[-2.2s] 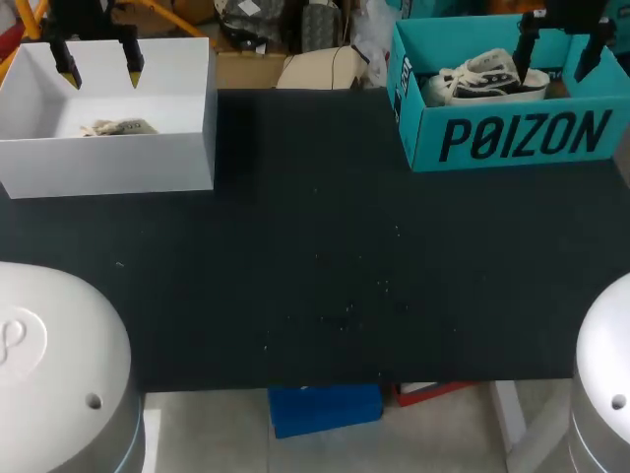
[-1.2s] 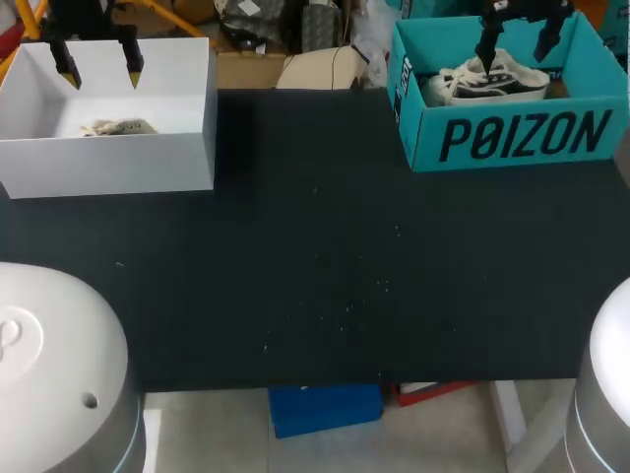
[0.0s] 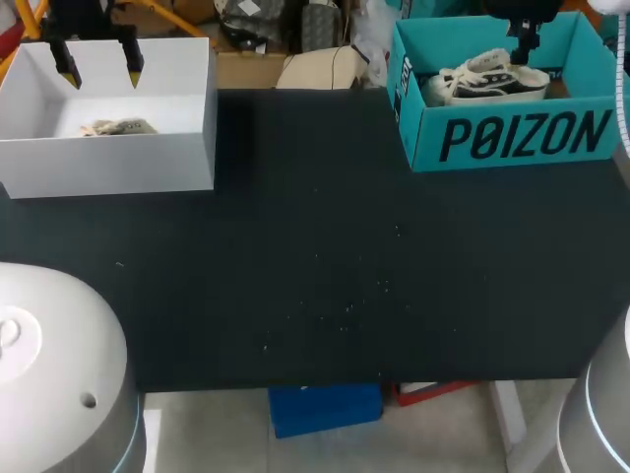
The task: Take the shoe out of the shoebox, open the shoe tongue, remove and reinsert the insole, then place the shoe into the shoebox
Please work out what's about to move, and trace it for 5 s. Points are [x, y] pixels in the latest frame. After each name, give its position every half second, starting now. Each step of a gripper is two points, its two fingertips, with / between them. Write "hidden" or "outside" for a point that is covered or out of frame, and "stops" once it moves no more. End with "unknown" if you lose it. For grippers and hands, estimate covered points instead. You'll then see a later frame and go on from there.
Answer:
black and cream sneaker: [486, 84] [486, 84] [486, 84] [486, 84] [487, 85] [498, 73] [510, 47] [480, 36] [421, 41] [360, 122] [334, 177]
robot's right gripper: [510, 67]/[511, 38] [506, 72]/[500, 56] [501, 82]/[498, 70] [496, 96]/[494, 86] [494, 100]/[493, 97] [504, 86]/[504, 86] [526, 56]/[526, 55] [502, 33]/[502, 33] [434, 45]/[434, 44] [372, 138]/[372, 137] [342, 193]/[342, 192]

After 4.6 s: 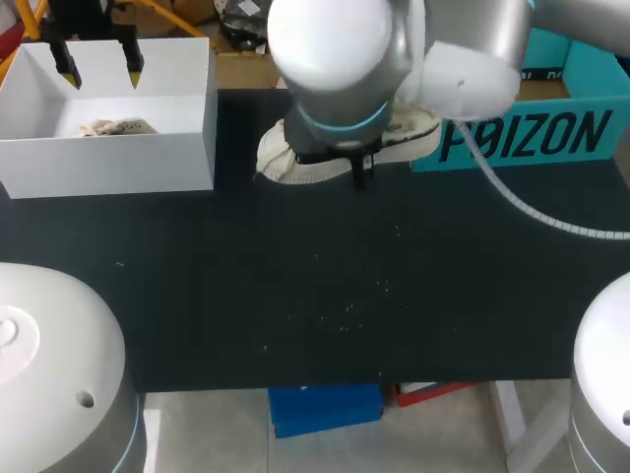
black and cream sneaker: [348, 142] [331, 186] [321, 209] [322, 221] [322, 228] stops
robot's right gripper: [361, 154]/[361, 153] [340, 198]/[340, 197] [326, 225]/[326, 224] [326, 243]/[326, 242] [322, 249]/[325, 221] [336, 228]/[337, 183] [377, 219]/[373, 176] [381, 221]/[377, 177] [387, 226]/[388, 184] [391, 237]/[395, 197] [386, 243]/[390, 205]

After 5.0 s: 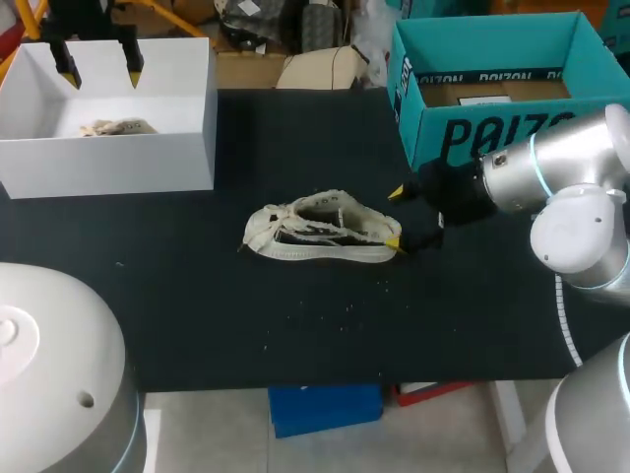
robot's left gripper: [80, 84]/[131, 85] [80, 84]/[131, 85] [80, 84]/[131, 85] [96, 76]/[147, 79] [174, 111]/[226, 118] [208, 125]/[256, 138] [228, 140]/[280, 152] [280, 174]/[328, 190] [297, 197]/[345, 210] [300, 213]/[346, 228] [306, 215]/[334, 226]
robot's right gripper: [386, 243]/[390, 205] [375, 253]/[377, 216] [373, 259]/[375, 223] stops

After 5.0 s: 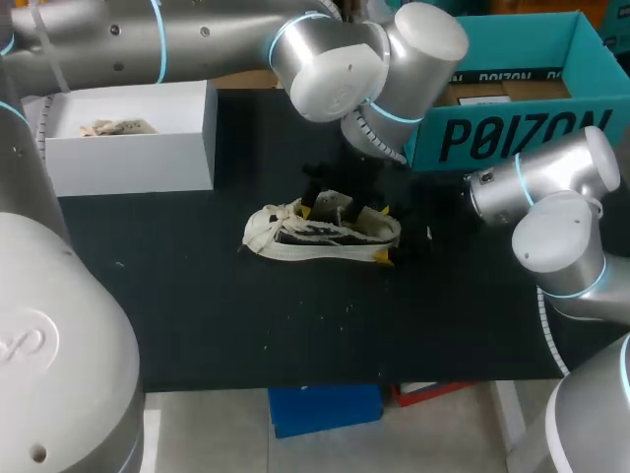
robot's left gripper: [306, 215]/[334, 226] [322, 216]/[323, 217] [310, 194]/[311, 194] [260, 211]/[268, 214] [219, 203]/[261, 216] [219, 209]/[266, 222] [263, 184]/[284, 194] [303, 191]/[303, 191] [304, 190]/[304, 190] [319, 192]/[319, 192] [323, 210]/[323, 210]

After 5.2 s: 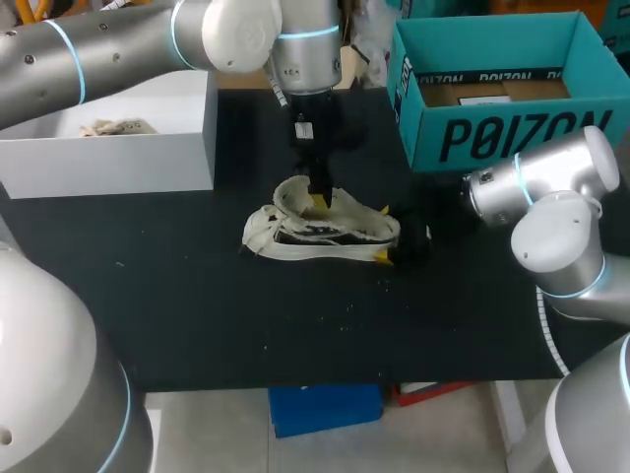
robot's left gripper: [325, 209]/[325, 209] [324, 209]/[324, 209] [332, 222]/[332, 222] [335, 238]/[335, 238] [338, 249]/[338, 249] [337, 243]/[334, 252] [330, 239]/[328, 249] [324, 240]/[323, 250] [321, 221]/[321, 237] [325, 227]/[325, 234] [331, 232]/[331, 234]

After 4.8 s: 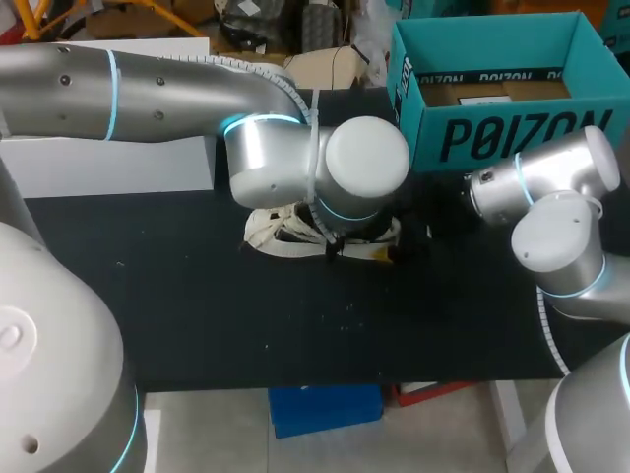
blue insole: hidden hidden [333, 226] [337, 229] [338, 229] [339, 228] [340, 228] [342, 228] [354, 227] [374, 216] [372, 210]
robot's left gripper: [329, 233]/[329, 235] [329, 228]/[329, 229] [327, 225]/[327, 227] [341, 224]/[338, 235] [357, 221]/[353, 236] [374, 217]/[370, 231] [374, 222]/[371, 233] [373, 226]/[372, 230] [379, 232]/[378, 236] [415, 216]/[415, 221] [398, 203]/[398, 208]

